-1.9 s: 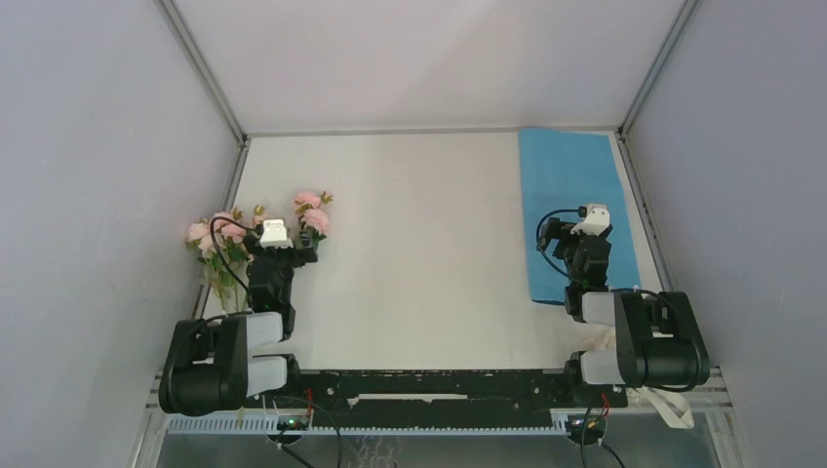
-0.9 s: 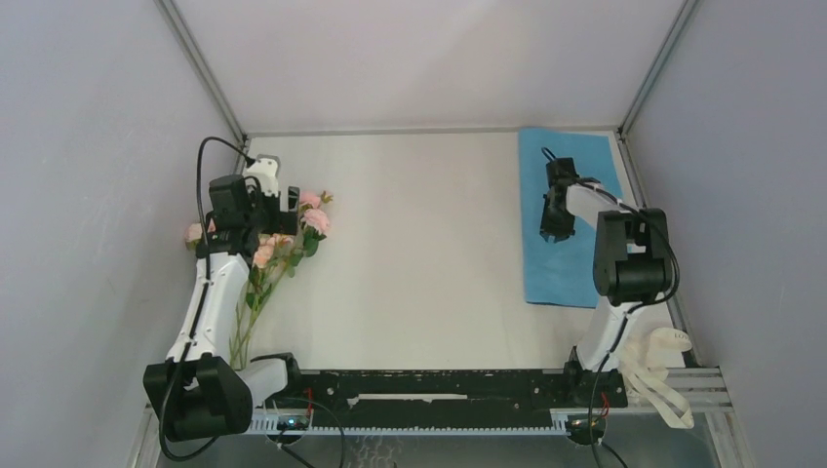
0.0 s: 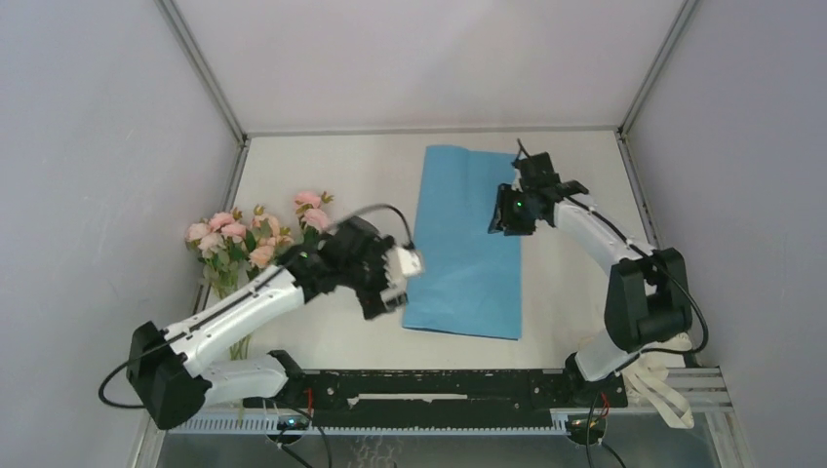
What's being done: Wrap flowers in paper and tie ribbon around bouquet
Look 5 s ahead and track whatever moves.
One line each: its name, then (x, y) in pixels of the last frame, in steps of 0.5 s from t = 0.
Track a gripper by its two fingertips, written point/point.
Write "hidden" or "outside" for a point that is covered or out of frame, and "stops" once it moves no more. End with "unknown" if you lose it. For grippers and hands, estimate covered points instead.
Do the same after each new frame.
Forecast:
blue wrapping paper: (467, 242) (467, 242) (469, 231) (470, 223) (470, 221) (470, 221) (466, 222) (462, 224) (458, 226) (419, 192) (414, 205)
robot's left gripper: (385, 271)/(393, 308) (428, 304)/(424, 334) (429, 309)/(429, 309) (421, 282)/(421, 282) (421, 280)/(421, 280) (422, 280)/(422, 280) (403, 259)/(413, 292) (409, 228)/(425, 263) (419, 232)/(419, 232) (323, 192)/(323, 192) (322, 215)/(322, 215)
robot's right gripper: (488, 232)/(501, 234) (492, 253)/(507, 256) (496, 254)/(511, 257) (522, 259)/(539, 269) (510, 273)/(525, 287) (503, 291)/(513, 300) (487, 273)/(487, 273) (442, 202)/(442, 202) (437, 206)/(437, 206) (486, 194)/(505, 200) (536, 209)/(555, 221)

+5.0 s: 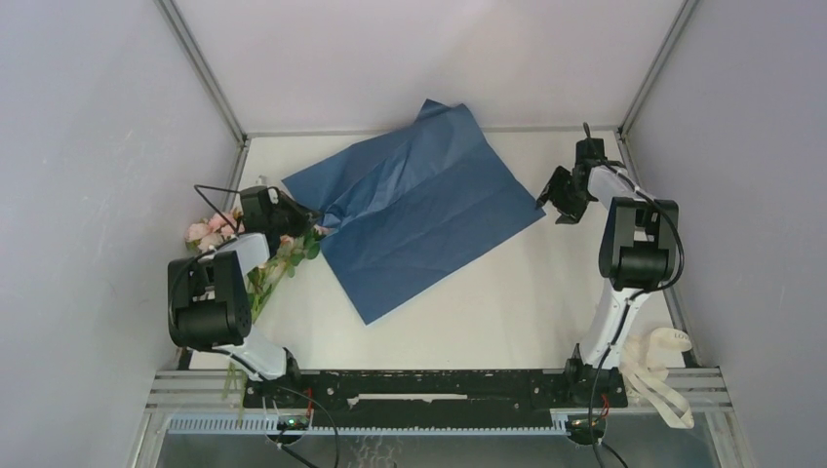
blue wrapping paper: (413, 207) (452, 214) (470, 233) (470, 246) stops
pink flower stem: (233, 269) (233, 269) (233, 269) (233, 269) (233, 269) (233, 269) (235, 266) (247, 236) (277, 156) (339, 134) (417, 147)
robot's left gripper: (322, 215)/(322, 215) (356, 205)/(356, 205) (375, 221)/(375, 221) (342, 243)/(370, 240) (247, 248)/(280, 253) (232, 293)/(245, 294) (233, 294)/(243, 295) (233, 286)/(233, 286) (249, 196)/(249, 196) (354, 186)/(354, 186) (312, 198)/(345, 204)
robot's right gripper: (536, 209)/(555, 221) (530, 207)/(547, 220) (537, 197)/(556, 208) (515, 235)/(536, 241) (497, 227)/(519, 231) (488, 235)/(510, 236) (490, 238)/(513, 239) (490, 238)/(513, 239) (432, 229)/(452, 222) (343, 230)/(359, 216) (385, 214)/(385, 214)

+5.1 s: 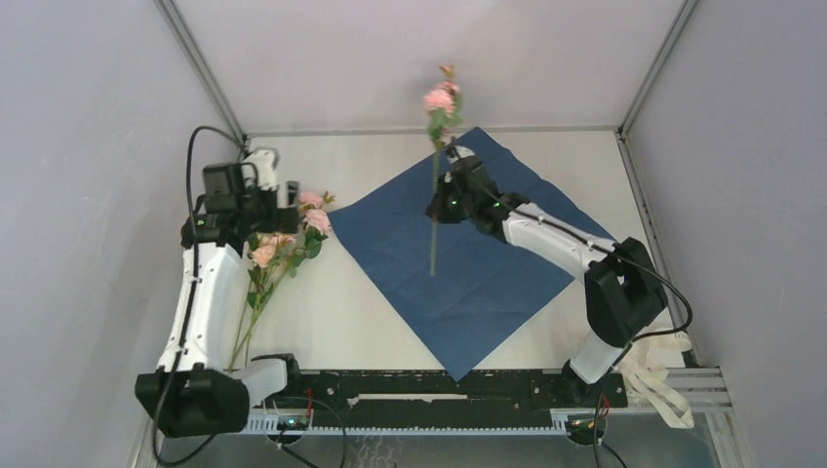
pink flower stem: (439, 151) (467, 196) (465, 203) stops
pale pink flower stem: (208, 284) (208, 284) (208, 284) (204, 248) (239, 184) (338, 156) (419, 178) (482, 209) (491, 221) stops
peach flower stem: (256, 275) (256, 275) (256, 275) (256, 275) (256, 275) (256, 275) (256, 275) (256, 275) (257, 275) (258, 275) (246, 255)
robot's left gripper: (263, 214)/(300, 218) (206, 294)/(230, 293) (200, 297)/(219, 295) (215, 292)/(215, 292) (243, 192)/(243, 192) (361, 187)/(361, 187) (295, 202)/(329, 209) (228, 275)/(241, 275) (246, 285)/(252, 285) (246, 275)/(255, 275) (254, 284)/(254, 284)
robot's right gripper: (428, 213)/(428, 213) (466, 242)/(480, 242) (464, 239)/(479, 239) (467, 232)/(482, 231) (405, 241)/(421, 232) (339, 234)/(361, 217) (424, 213)/(424, 213) (469, 247)/(484, 247) (467, 242)/(484, 241) (472, 245)/(489, 243) (475, 243)/(491, 241)

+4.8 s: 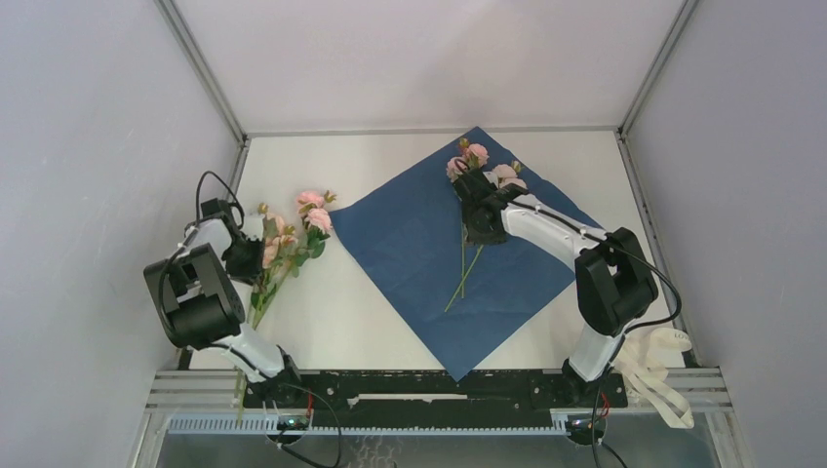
peach flower stem: (258, 275) (231, 231) (262, 177) (353, 141) (416, 168) (448, 215) stops
peach flower stem: (260, 297) (260, 297) (260, 297) (260, 297) (260, 297) (260, 298) (258, 307) (255, 314) (250, 294) (237, 244) (268, 174)
robot's left gripper: (255, 284)/(261, 284) (216, 272)/(216, 272) (285, 182)/(285, 182) (347, 170)/(347, 170) (256, 246)/(290, 249) (249, 288)/(269, 291) (249, 309)/(261, 310) (243, 312)/(257, 313) (252, 318)/(257, 318) (234, 291)/(234, 291) (267, 179)/(267, 179)
robot's right gripper: (474, 244)/(491, 242) (475, 239)/(493, 237) (379, 234)/(397, 222) (339, 225)/(339, 225) (449, 220)/(449, 220) (465, 239)/(481, 239) (460, 234)/(477, 233) (459, 239)/(476, 237) (461, 239)/(478, 237) (462, 240)/(479, 238) (387, 247)/(405, 236)

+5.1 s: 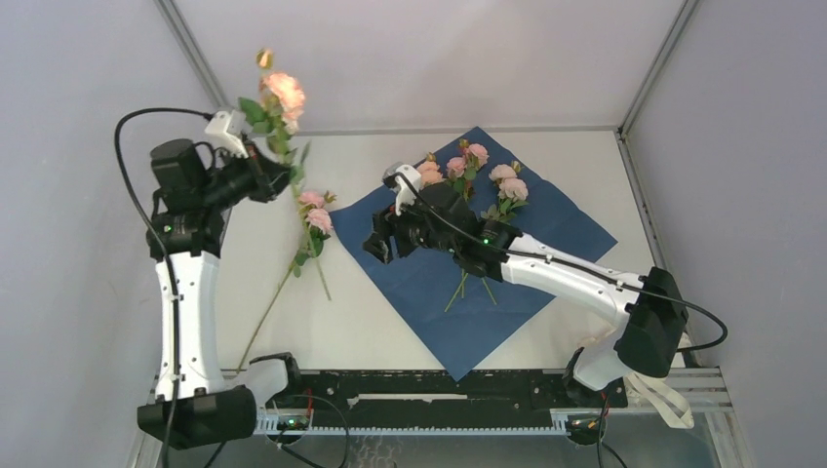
peach flower stem: (289, 151) (334, 147) (421, 173) (477, 205) (482, 213) stops
pink flower stem: (293, 259) (293, 259) (293, 259) (293, 259) (284, 234) (269, 192) (300, 156) (363, 152) (411, 171) (452, 187) (452, 187)
robot's left gripper: (297, 170)/(297, 170) (349, 167)/(349, 167) (278, 226)/(313, 235) (273, 279)/(285, 285) (289, 278)/(291, 279) (265, 246)/(265, 246) (324, 181)/(324, 181) (364, 175)/(364, 175) (322, 216)/(351, 207) (330, 259)/(356, 243) (351, 245)/(375, 228)
robot's right gripper: (364, 244)/(382, 229) (343, 229)/(346, 226) (443, 222)/(443, 222) (468, 239)/(487, 239) (464, 240)/(483, 238) (462, 238)/(482, 235) (380, 252)/(396, 239) (363, 239)/(363, 239) (450, 227)/(456, 227) (487, 230)/(509, 233) (522, 235)/(538, 241)

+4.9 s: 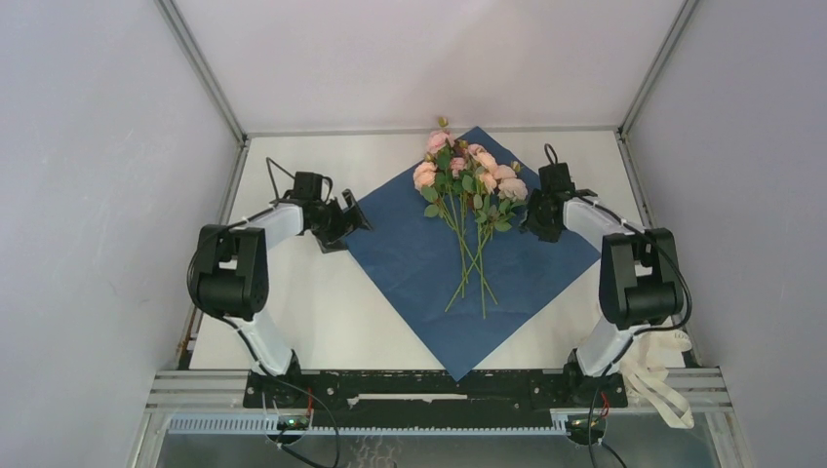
blue wrapping paper: (469, 248) (473, 248) (467, 245) (460, 241) (457, 239) (457, 239) (457, 239) (457, 236) (458, 232) (458, 227) (459, 225)
pale pink flower stem: (491, 221) (491, 221) (483, 218) (475, 215) stops
peach flower stem: (447, 215) (447, 215) (441, 213) (434, 210) stops
peach flower stem: (482, 213) (482, 213) (474, 210) (464, 206) stops
robot's left gripper: (348, 248)/(373, 231) (369, 235)/(386, 224) (368, 235)/(381, 229) (343, 233)/(372, 234) (347, 240)/(365, 241) (346, 232)/(346, 232) (343, 233)/(343, 233) (340, 237)/(340, 237) (337, 226)/(359, 234) (391, 277)/(399, 306) (407, 296)/(407, 296)
robot's right gripper: (523, 232)/(539, 238) (503, 233)/(517, 239) (491, 225)/(504, 230) (478, 222)/(489, 225) (473, 223)/(485, 225) (422, 317)/(426, 298) (441, 367)/(432, 347) (427, 336)/(426, 332) (429, 314)/(429, 314) (430, 294)/(430, 294) (429, 296)/(432, 290)

